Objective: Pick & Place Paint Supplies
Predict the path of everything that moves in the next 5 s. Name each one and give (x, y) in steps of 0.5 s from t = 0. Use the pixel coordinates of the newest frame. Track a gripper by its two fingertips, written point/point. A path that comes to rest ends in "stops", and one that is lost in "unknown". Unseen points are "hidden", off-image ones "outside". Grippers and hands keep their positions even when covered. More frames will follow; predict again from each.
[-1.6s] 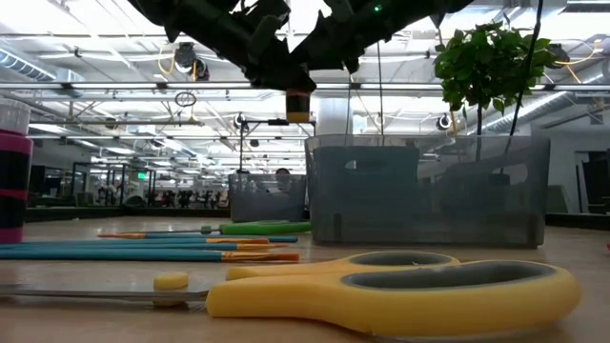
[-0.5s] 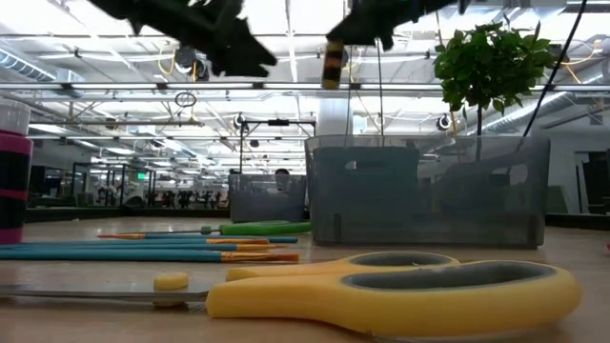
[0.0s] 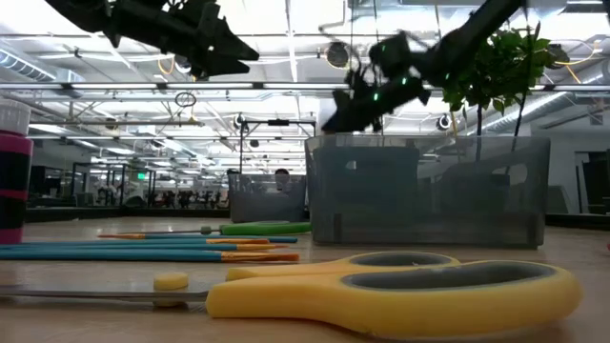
pink paint bottle: (10, 171) (10, 171) (10, 171) (10, 171) (10, 171) (10, 171) (12, 172) (18, 173) (45, 173) (145, 98) (250, 171)
green-handled scissors: (243, 229) (243, 229) (243, 229) (243, 229) (243, 229) (243, 229) (243, 229) (243, 229) (243, 229) (243, 229) (215, 230)
robot's left gripper: (250, 69)/(259, 56) (250, 68)/(258, 57) (250, 69)/(259, 57) (248, 77)/(256, 65) (191, 84)/(169, 54) (116, 105)/(73, 56) (45, 136)/outside (48, 155)/outside (65, 151)/(35, 144) (141, 81)/(129, 71) (260, 45)/(257, 40)
robot's right gripper: (323, 130)/(328, 132) (321, 172)/(326, 174) (321, 179)/(328, 181) (320, 144)/(331, 147) (340, 62)/(343, 73) (349, 25)/(348, 39) outside/(347, 18) (349, 0)/(347, 18) (349, 0)/(347, 18) (348, 13)/(346, 31) (341, 41)/(341, 56)

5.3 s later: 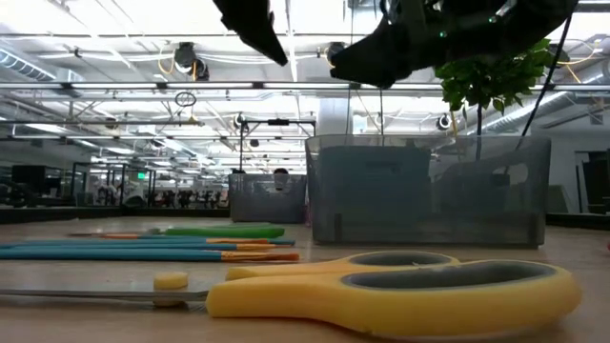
pink paint bottle: (313, 215) (307, 215) (296, 215) (298, 216) (301, 216) (305, 216) (310, 216) (309, 216) (306, 215) (269, 215) (234, 214)
robot's left gripper: (285, 64)/(284, 62) (282, 107)/(277, 104) (293, 167)/(284, 175) (305, 189)/(282, 208) (310, 211)/(291, 227) (316, 194)/(304, 210) (317, 193)/(307, 207) (312, 200)/(302, 212) (289, 217)/(275, 227) (291, 174)/(276, 186) (250, 194)/(231, 204)
robot's right gripper: (328, 66)/(329, 77) (339, 59)/(339, 71) (340, 63)/(340, 75) (339, 60)/(340, 73) (341, 63)/(340, 76) (341, 65)/(341, 77) (341, 66)/(341, 78) (341, 66)/(341, 78) (341, 66)/(341, 78) (341, 66)/(341, 78) (343, 71)/(342, 82)

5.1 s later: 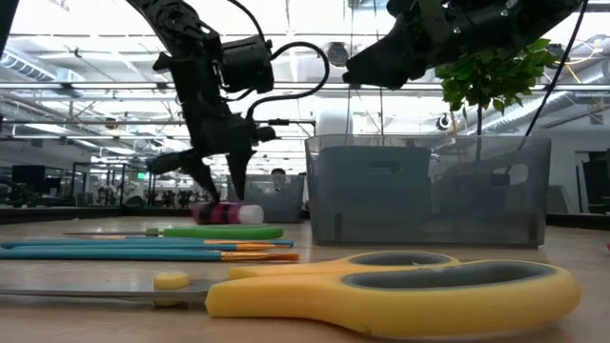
pink paint bottle: (227, 213) (222, 213) (217, 213) (212, 211) (209, 203) (268, 98) (322, 61) (328, 84) stops
robot's left gripper: (241, 199)/(221, 208) (239, 187)/(224, 198) (224, 161)/(225, 158) (196, 213)/(204, 217) (190, 222)/(192, 225) (274, 105)/(275, 100) (330, 80)/(331, 75) (329, 101)/(332, 98) (329, 102)/(331, 99) (329, 102)/(331, 98) (321, 103)/(330, 95)
robot's right gripper: (344, 70)/(342, 81) (345, 66)/(341, 79) (346, 71)/(343, 83) (348, 67)/(343, 81) (348, 68)/(343, 81) (364, 50)/(363, 67) (358, 45)/(361, 61) (340, 59)/(344, 75) (330, 65)/(334, 77) (330, 68)/(332, 75) (329, 66)/(331, 72)

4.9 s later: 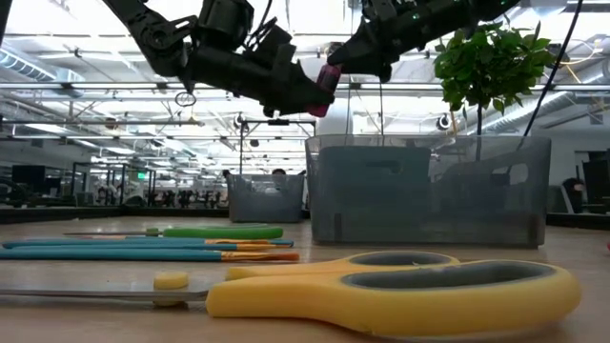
pink paint bottle: (326, 84) (334, 96) hidden hidden hidden hidden hidden hidden hidden hidden hidden
robot's left gripper: (326, 106)/(332, 98) (289, 84)/(297, 74) (275, 116)/(284, 108) (275, 132)/(285, 125) (275, 132)/(285, 125) (274, 133)/(284, 126) (274, 133)/(284, 126) (275, 133)/(284, 126) (274, 133)/(285, 126) (274, 133)/(285, 126) (228, 126)/(235, 116)
robot's right gripper: (328, 65)/(331, 71) (334, 72)/(337, 78) (360, 127)/(365, 129) (362, 173)/(367, 174) (362, 178)/(370, 178) (361, 163)/(371, 164) (401, 144)/(409, 147) (424, 177)/(432, 178) (414, 174)/(418, 176) (413, 171)/(417, 173) (413, 140)/(417, 142)

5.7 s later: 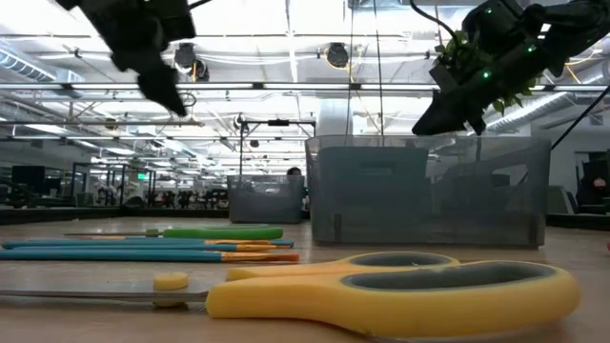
green-handled scissors: (196, 232) (196, 232) (199, 232) (201, 232) (203, 232) (209, 229) (214, 226) (224, 225) (235, 225) (246, 226) (235, 226)
robot's left gripper: (189, 116)/(178, 94) (240, 169)/(221, 163) (251, 208)/(234, 216) (269, 186)/(263, 193) (260, 214)/(252, 223) (253, 237)/(249, 244) (252, 235)/(252, 236) (267, 139)/(267, 139) (273, 126)/(274, 125) (265, 195)/(271, 194) (242, 241)/(246, 242)
robot's right gripper: (412, 131)/(416, 134) (395, 98)/(397, 102) (396, 88)/(397, 92) stops

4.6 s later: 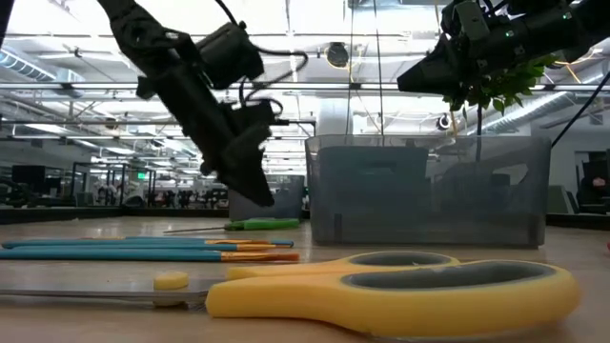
green-handled scissors: (248, 226) (223, 226) (135, 228) (93, 229) (93, 229) (94, 229) (105, 226) (176, 198) (209, 189) (242, 179) (274, 170)
robot's left gripper: (265, 205)/(271, 204) (228, 241)/(232, 242) (223, 187)/(227, 183) (150, 214)/(166, 212) (144, 220)/(170, 219) (146, 241)/(165, 243) (169, 239)/(171, 239) (224, 191)/(226, 191) (274, 83)/(276, 83) (297, 103)/(298, 102) (301, 149)/(302, 148)

